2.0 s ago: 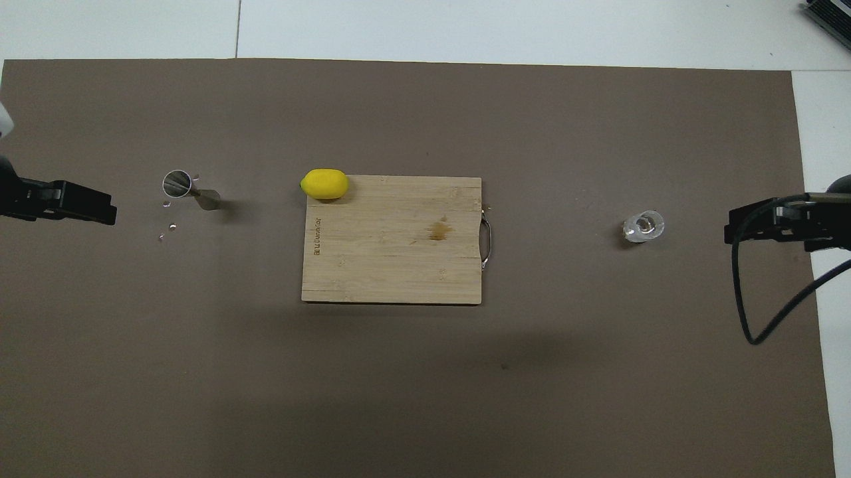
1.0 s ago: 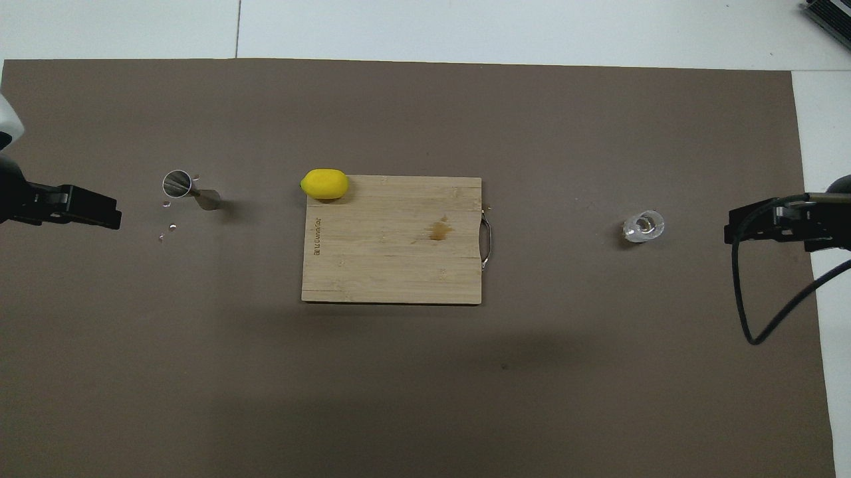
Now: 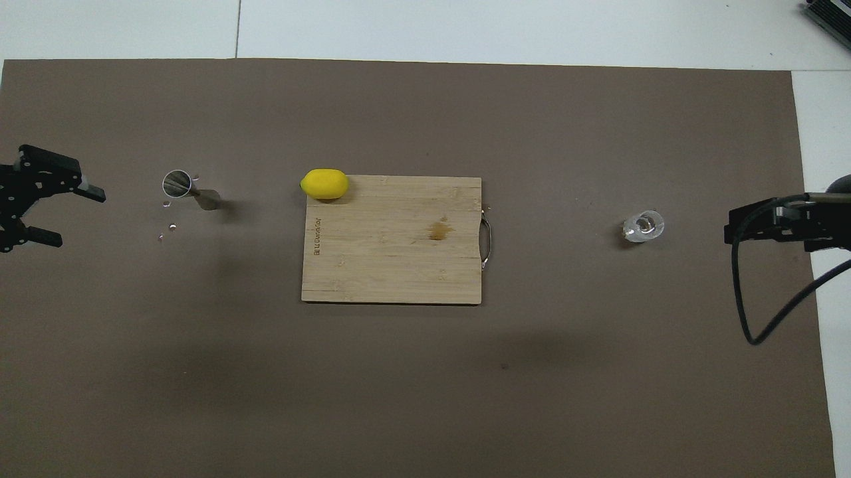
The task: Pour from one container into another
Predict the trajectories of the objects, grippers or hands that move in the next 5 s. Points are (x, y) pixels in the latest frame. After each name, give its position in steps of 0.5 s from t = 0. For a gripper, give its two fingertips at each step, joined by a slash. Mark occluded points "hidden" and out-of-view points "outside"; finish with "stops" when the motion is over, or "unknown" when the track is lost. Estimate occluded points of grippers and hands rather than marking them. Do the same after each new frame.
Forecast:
metal jigger: (189, 190) (189, 190) (189, 190) (189, 190) (189, 190) (189, 190) (189, 190) (191, 187) (197, 180) (250, 166) (334, 156)
robot's left gripper: (89, 174)/(66, 229) (90, 148)/(109, 201) (134, 179)/(149, 225) (147, 172)/(164, 214) (156, 161)/(176, 202) (164, 158)/(184, 199) (168, 159)/(186, 195) (174, 165)/(186, 188) (177, 161)/(188, 184) (235, 142)/(241, 170) (334, 132)/(343, 160)

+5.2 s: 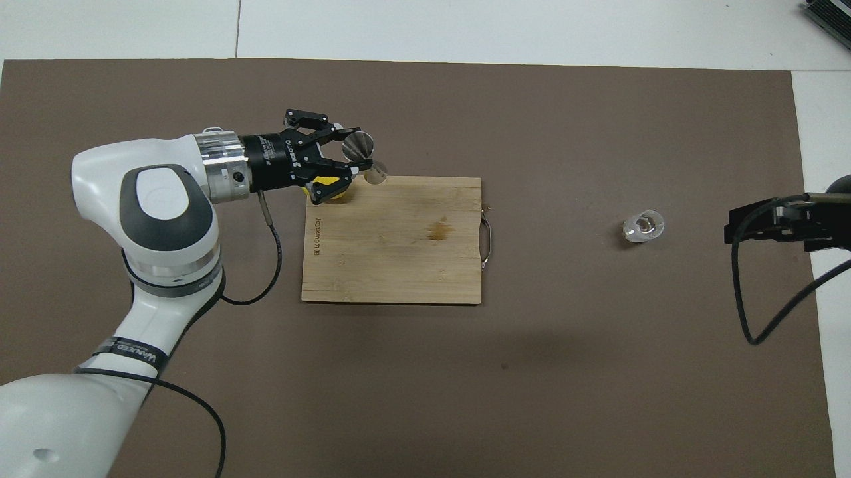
metal jigger: (363, 154) (410, 178) (431, 197) (431, 199) stops
robot's left gripper: (360, 131)/(371, 158) (422, 166)/(435, 190) (426, 178)/(440, 200) (423, 174)/(444, 209) (421, 162)/(447, 208) (346, 163)/(353, 217) (222, 152)/(226, 207) (135, 132)/(137, 190) (90, 144)/(65, 194) (101, 165)/(48, 191) (119, 197)/(52, 206)
robot's right gripper: (807, 242)/(731, 234) (808, 245)/(732, 238) (815, 248)/(739, 239) (813, 236)/(738, 224) (781, 213)/(717, 184) (738, 213)/(700, 168) (707, 216)/(682, 171) (689, 227)/(671, 183) (673, 241)/(655, 199) (659, 247)/(645, 204) (654, 245)/(643, 202)

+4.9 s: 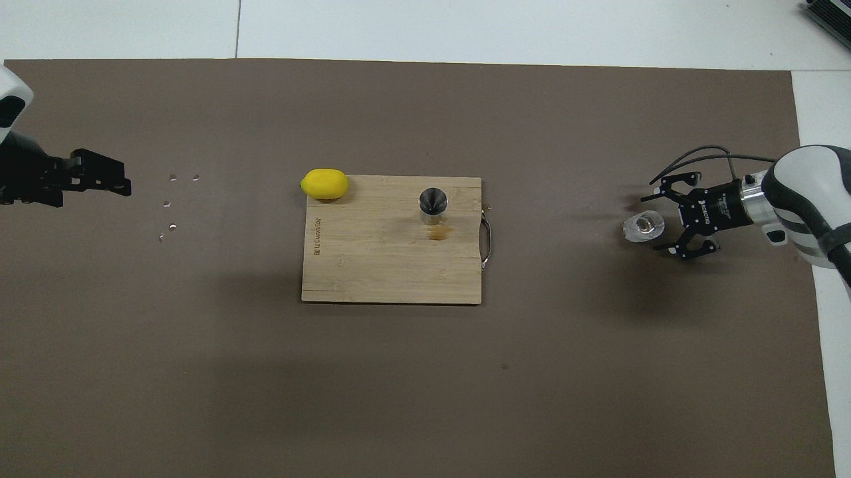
small clear glass: (644, 227) (642, 226) (637, 219) (605, 203) (538, 183) (485, 175) (467, 179) (458, 186) hidden hidden hidden
robot's left gripper: (122, 186)/(57, 197) (112, 207)/(42, 215) (94, 224)/(18, 230) (98, 227)/(21, 233) (108, 230)/(31, 233) stops
robot's right gripper: (655, 245)/(643, 201) (648, 240)/(640, 209) (643, 231)/(638, 208) (611, 218)/(607, 193) (541, 193)/(541, 168) (482, 190)/(483, 163) (482, 189)/(479, 162) (473, 195)/(464, 169) stops

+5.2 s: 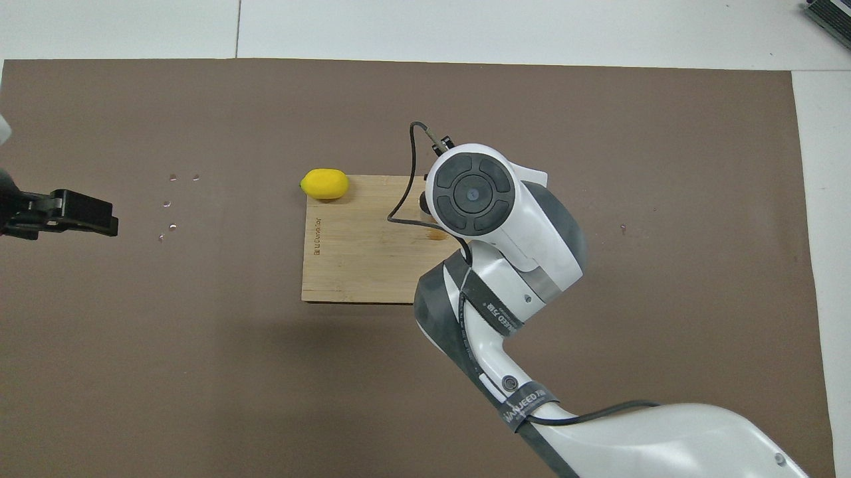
small clear glass: hidden (456, 190) (491, 183) (546, 199) (604, 220) (648, 236) (653, 238) stops
robot's right gripper: (472, 193)/(457, 170) (471, 196)/(460, 170) (507, 194)/(500, 168) (583, 203)/(575, 179) (644, 233)/(635, 211) (653, 246)/(645, 224) (673, 255)/(659, 212) (691, 244)/(661, 202) (689, 235)/(638, 213) (724, 214)/(661, 200) (756, 206)/(687, 198)

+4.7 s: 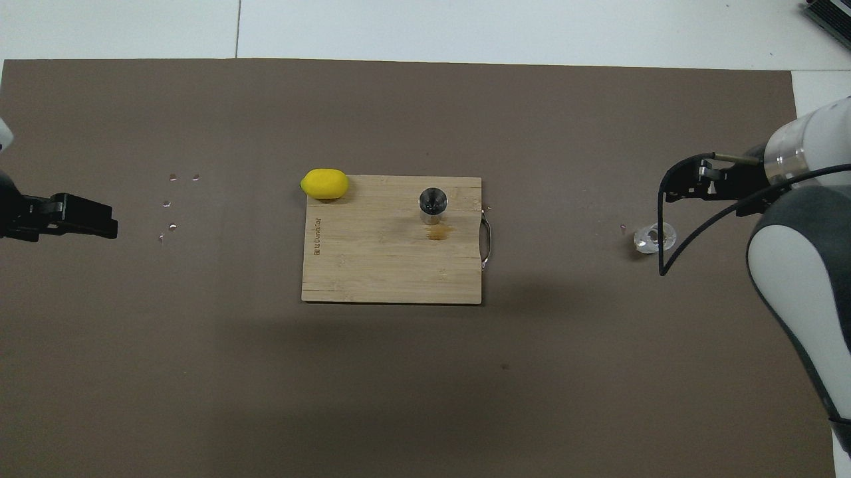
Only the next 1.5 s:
robot's right gripper: (737, 207)/(672, 195) (760, 219)/(691, 215) stops

